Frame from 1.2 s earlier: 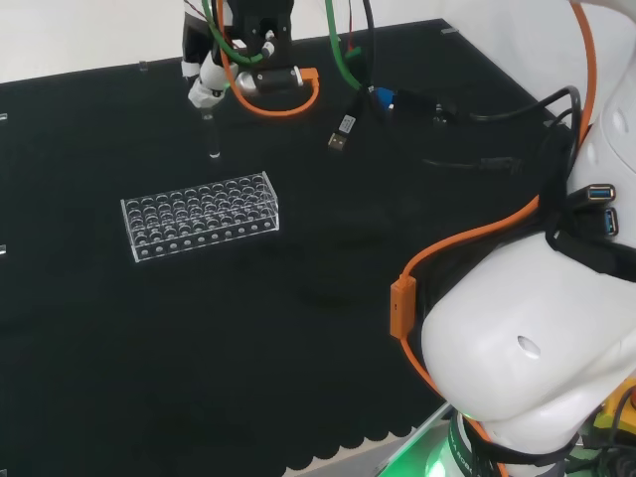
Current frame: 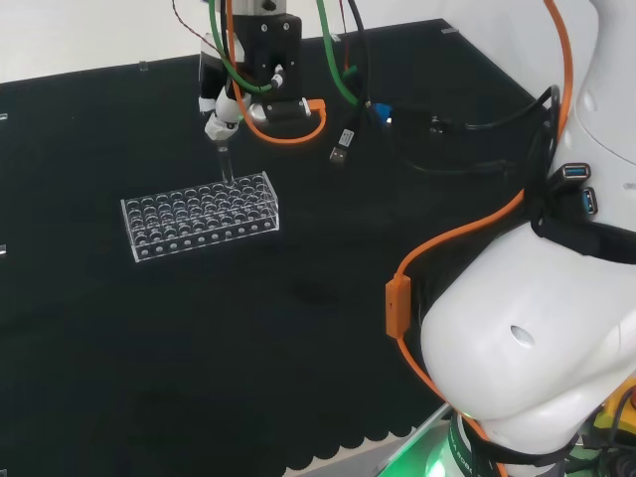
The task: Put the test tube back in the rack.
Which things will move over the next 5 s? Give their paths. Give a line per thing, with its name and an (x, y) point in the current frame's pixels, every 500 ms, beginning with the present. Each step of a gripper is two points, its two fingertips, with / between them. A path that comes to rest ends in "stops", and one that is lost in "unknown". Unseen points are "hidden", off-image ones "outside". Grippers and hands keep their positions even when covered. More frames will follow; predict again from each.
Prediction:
clear test tube: (225, 160) (225, 161) (224, 168) (231, 177) (236, 181) (234, 182) (233, 183) (233, 186) (234, 190) (235, 195) (235, 198)
robot gripper: (219, 137)/(222, 130) (219, 139)/(222, 132) (218, 145)/(221, 138) (228, 154)/(230, 147) (233, 158)/(235, 151) (230, 160)/(233, 153) (228, 162)/(230, 155) (227, 166)/(230, 159) (227, 170)/(230, 163) (228, 176)/(231, 169) (229, 179)/(232, 172)

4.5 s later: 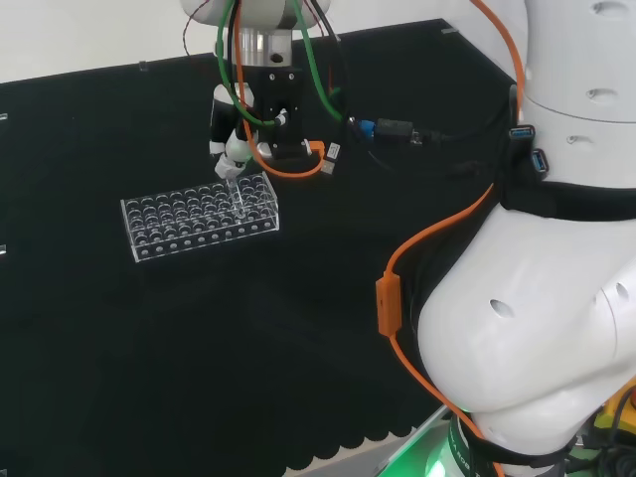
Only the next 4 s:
clear test tube: (235, 195) (235, 198) (236, 199) (238, 199) (233, 203) (226, 208) (225, 210) stops
clear acrylic test tube rack: (201, 216) (201, 216) (201, 216) (201, 216) (196, 217) (189, 219) stops
robot gripper: (228, 176)/(231, 169) (229, 179)/(232, 172) (231, 180)/(234, 173) (234, 179)/(237, 172) (230, 183)/(233, 176) (221, 189)/(224, 182) stops

